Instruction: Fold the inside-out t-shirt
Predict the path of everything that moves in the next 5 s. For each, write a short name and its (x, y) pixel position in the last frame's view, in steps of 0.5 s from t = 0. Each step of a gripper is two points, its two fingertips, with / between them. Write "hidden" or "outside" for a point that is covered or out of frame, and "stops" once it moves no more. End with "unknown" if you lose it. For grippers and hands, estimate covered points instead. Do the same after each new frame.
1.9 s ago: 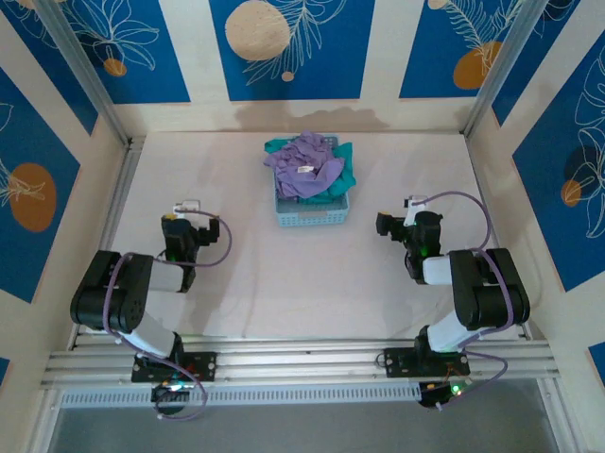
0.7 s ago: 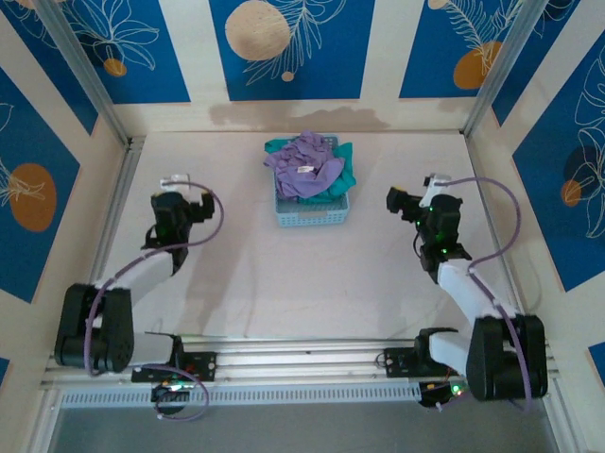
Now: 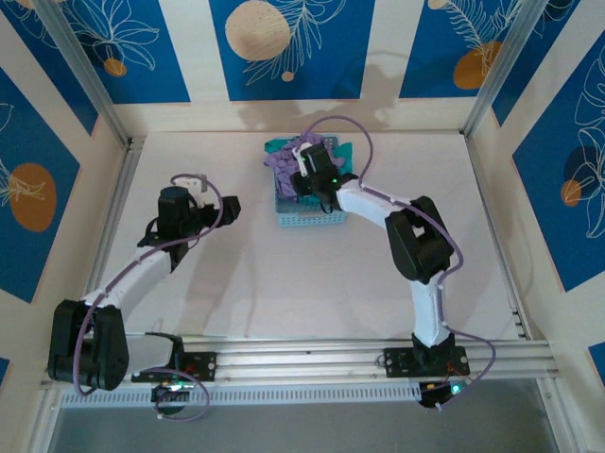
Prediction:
purple t-shirt: (302, 166) (283, 147) (250, 166) (239, 170) (215, 157) (178, 160) (212, 176) (224, 183) (227, 188) (228, 189) (245, 188)
light blue plastic basket: (311, 181) (311, 181) (311, 181) (311, 181) (311, 181) (311, 181) (322, 180) (370, 181) (389, 178) (443, 169) (454, 167)
teal garment: (314, 176) (314, 179) (313, 181) (313, 181) (312, 181) (312, 181) (322, 181) (370, 180) (391, 178) (445, 170) (456, 168)
robot's left gripper: (206, 203)/(234, 200) (185, 200)/(216, 193) (133, 206)/(166, 190) (183, 174)/(210, 168) (195, 146)/(196, 145) (150, 116)/(151, 115) (179, 129)/(179, 129) (188, 139)/(189, 138) (194, 143)/(195, 143) (198, 146)/(199, 146) (228, 144)/(228, 144)
robot's right gripper: (297, 178)/(309, 173) (273, 117)/(275, 116) (215, 127)/(217, 126) (200, 114)/(201, 113) (255, 128)/(271, 124) (340, 167)/(361, 168) (358, 177)/(365, 177) (372, 162)/(395, 158) (358, 182)/(367, 180) (415, 163)/(421, 162) (369, 151)/(391, 144)

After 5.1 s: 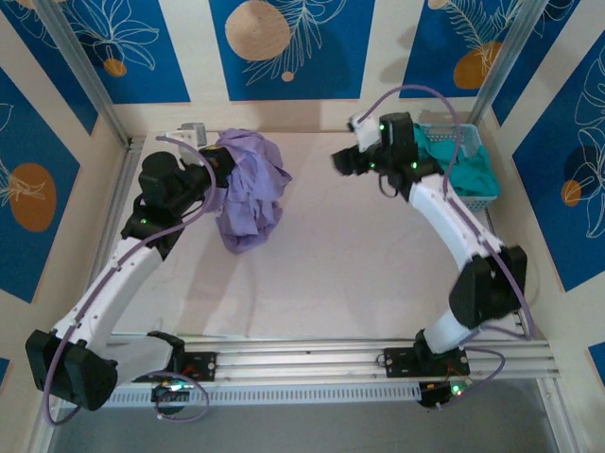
purple t-shirt: (249, 188) (255, 193) (280, 207) (304, 222) (325, 222) (323, 216) (324, 194) (320, 172) (316, 171) (321, 176) (327, 182)
robot's left gripper: (233, 145)/(233, 145) (244, 151)/(245, 151) (241, 144)/(247, 146) (253, 196)/(275, 203) (280, 199)/(301, 207) (303, 204)/(303, 204) (253, 113)/(253, 113) (193, 82)/(193, 82) (186, 65)/(186, 65) (181, 67)/(182, 67) (149, 61)/(149, 61)
robot's right gripper: (338, 155)/(360, 143) (285, 194)/(287, 190) (332, 145)/(333, 145) (361, 143)/(361, 142) (373, 155)/(373, 154) (375, 153)/(376, 153) (405, 122)/(406, 122) (429, 95)/(430, 94) (426, 83)/(427, 83) (428, 76)/(428, 76) (471, 81)/(472, 80)

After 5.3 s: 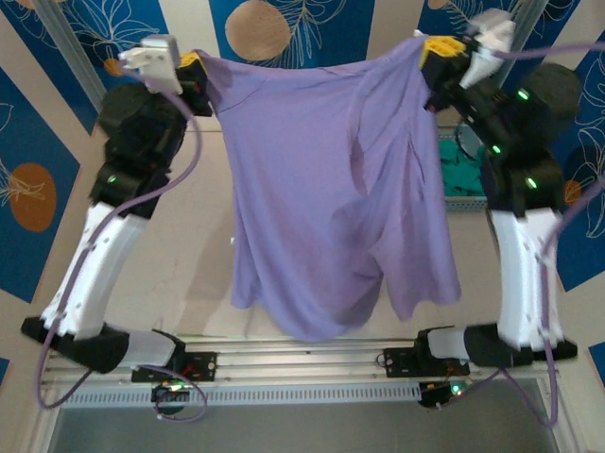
purple t-shirt: (331, 185) (313, 205) (308, 219) (311, 217) (316, 212) (317, 210) (317, 210) (317, 208) (316, 203) (315, 198) (316, 198)
robot's left gripper: (193, 55)/(193, 55) (223, 123)/(244, 124) (225, 182)/(249, 180) (219, 228)/(243, 224) (266, 255)/(285, 265) (312, 285)/(321, 306) (325, 300)/(327, 308) (326, 285)/(326, 285) (322, 257)/(322, 257) (314, 251)/(315, 251) (306, 252)/(314, 261)
robot's right gripper: (427, 41)/(428, 41) (357, 92)/(374, 88) (340, 171)/(358, 166) (305, 275)/(320, 265) (338, 248)/(342, 247) (338, 237)/(345, 236) (343, 233)/(350, 232) (352, 233)/(361, 233) (333, 260)/(349, 252) (334, 253)/(335, 253) (329, 233)/(330, 232)

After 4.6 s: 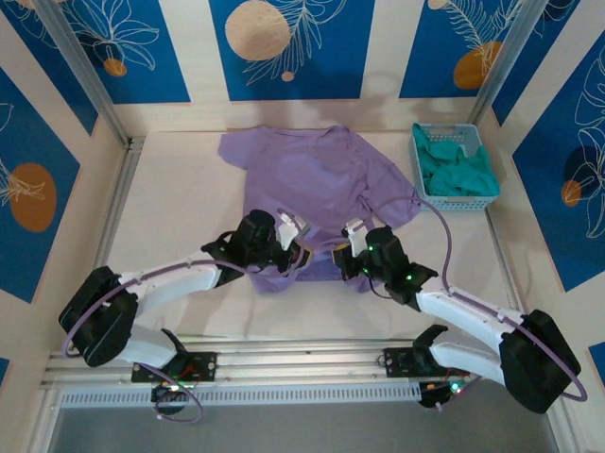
robot's left gripper: (311, 253)/(311, 253) (308, 254)/(317, 265) (323, 242)/(323, 243) (325, 211)/(326, 211) (322, 211)/(322, 211) (328, 203)/(328, 203) (351, 182)/(351, 182) (347, 156)/(347, 157) (319, 142)/(319, 142) (245, 137)/(245, 137) (262, 156)/(262, 156)
robot's right gripper: (334, 250)/(335, 249) (329, 233)/(330, 232) (344, 232)/(345, 232) (321, 262)/(331, 253) (313, 249)/(320, 243) (315, 216)/(325, 210) (311, 200)/(330, 193) (314, 207)/(338, 201) (325, 206)/(326, 206) (326, 203)/(326, 203) (312, 191)/(313, 191)

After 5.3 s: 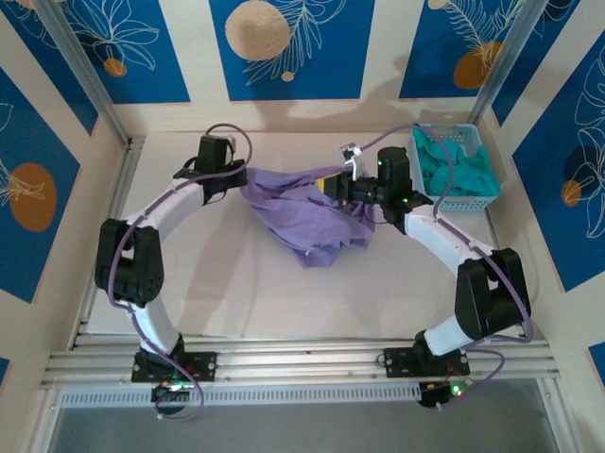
purple t-shirt: (310, 211) (307, 221) (307, 226) (306, 221) (305, 215) (307, 216) (308, 212) (307, 215) (305, 231) stops
robot's left gripper: (243, 173)/(243, 173) (230, 210)/(243, 208) (295, 194)/(311, 194) (295, 180)/(295, 180) (249, 182)/(253, 181) (269, 205)/(287, 205) (288, 218)/(288, 218) (238, 196)/(238, 196) (236, 226)/(252, 226) (262, 233)/(279, 237) (268, 242)/(279, 243)
robot's right gripper: (318, 182)/(318, 182) (324, 194)/(324, 193) (324, 206)/(324, 206) (335, 174)/(335, 174) (343, 186)/(343, 186) (340, 207)/(340, 207) (344, 181)/(344, 181) (355, 184)/(355, 184) (341, 245)/(341, 245) (342, 254)/(343, 254) (342, 254)/(342, 254)

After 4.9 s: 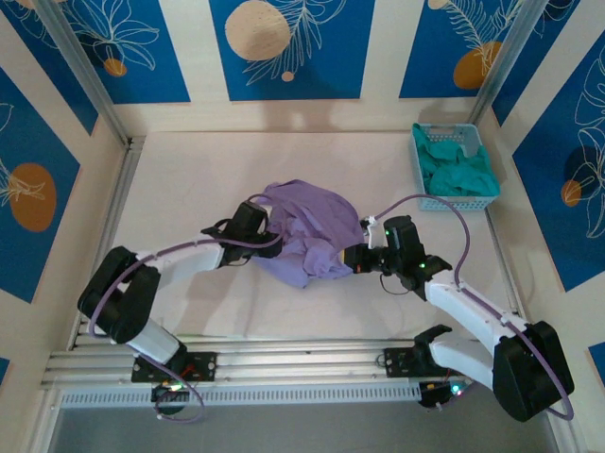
purple t-shirt: (305, 233) (308, 229) (311, 226) (314, 226) stops
robot's left gripper: (266, 242)/(278, 244) (266, 216)/(266, 216) (233, 124)/(233, 124) (247, 175)/(248, 175) (265, 229)/(283, 230) (298, 235)/(306, 236) (290, 216)/(290, 216) (279, 200)/(279, 200) (284, 212)/(284, 212) stops
robot's right gripper: (342, 254)/(342, 254) (348, 243)/(349, 243) (381, 156)/(382, 156) (334, 188)/(334, 188) (327, 199)/(328, 199) (329, 198)/(329, 198) (339, 189)/(340, 189) (338, 161)/(339, 160) (331, 209)/(341, 205) (309, 230)/(314, 226) (302, 222)/(310, 218)

